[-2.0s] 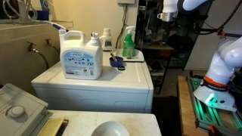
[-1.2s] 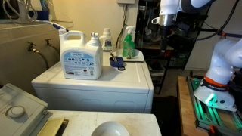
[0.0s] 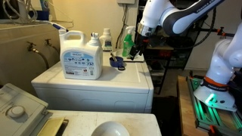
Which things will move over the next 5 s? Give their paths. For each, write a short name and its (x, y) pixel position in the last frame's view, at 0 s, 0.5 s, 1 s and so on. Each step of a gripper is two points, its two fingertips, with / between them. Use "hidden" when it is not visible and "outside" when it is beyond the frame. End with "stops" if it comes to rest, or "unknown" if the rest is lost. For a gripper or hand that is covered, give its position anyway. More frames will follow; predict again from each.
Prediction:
black ring band: (121, 68) (121, 68) (121, 68) (121, 68) (121, 68) (121, 68) (122, 68) (124, 69) (130, 70) (131, 72) (130, 73)
small blue bowl: (116, 62) (116, 62) (116, 62) (116, 62) (116, 62) (116, 62) (117, 62) (118, 62) (121, 64) (124, 66) (126, 67)
black and white marker: (114, 58) (114, 58) (114, 58) (114, 58) (114, 58) (114, 58) (114, 58) (115, 58) (117, 60) (120, 61) (123, 62)
gripper: (139, 55)/(132, 60) (141, 64)/(130, 67) (138, 67)/(126, 70) (133, 67)/(122, 69) (128, 65)/(117, 68) (124, 67)/(115, 69) (123, 67)/(115, 69) (126, 66)/(121, 69) (133, 67)/(128, 70) (135, 71)/(129, 73) (135, 73)/(128, 75)

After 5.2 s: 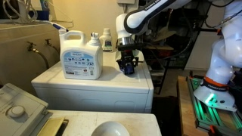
black ring band: (129, 73) (127, 73) (123, 68) (126, 50) (126, 45) (126, 45) (126, 45) (128, 45) stops
gripper: (133, 73)/(126, 74) (132, 74)/(124, 75) (126, 71)/(119, 71) (130, 52)/(123, 51) (129, 45)/(122, 44) (129, 45)/(123, 44) (129, 46)/(123, 45) (130, 45)/(125, 44) stops

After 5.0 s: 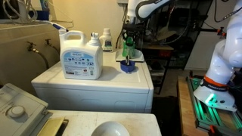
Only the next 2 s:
gripper: (132, 45)/(127, 44) (132, 46)/(127, 45) (132, 46)/(127, 46) (135, 46)/(125, 45) (137, 39)/(126, 37)

